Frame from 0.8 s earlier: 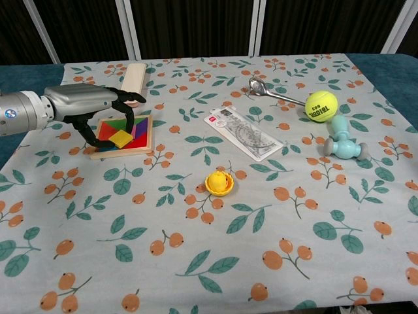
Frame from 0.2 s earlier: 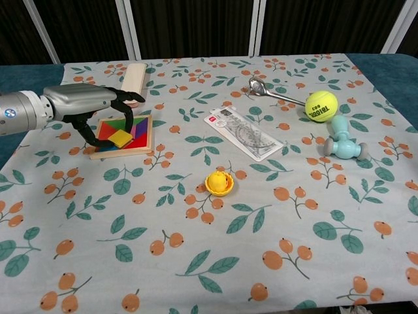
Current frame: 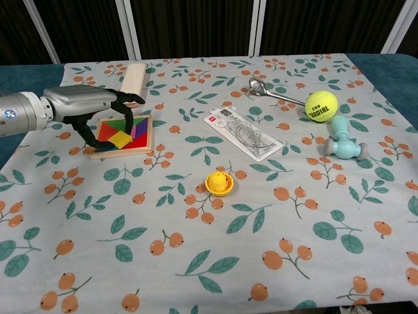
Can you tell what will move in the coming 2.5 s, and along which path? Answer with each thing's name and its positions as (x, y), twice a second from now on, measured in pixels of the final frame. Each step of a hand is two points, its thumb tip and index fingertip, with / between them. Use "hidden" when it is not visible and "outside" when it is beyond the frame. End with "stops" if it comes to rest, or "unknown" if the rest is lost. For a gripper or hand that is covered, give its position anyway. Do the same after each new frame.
robot hand: (112, 145)/(128, 133) (112, 146)/(129, 133) (113, 137)/(136, 117) (106, 126)/(133, 95) (72, 109)/(101, 56) outside

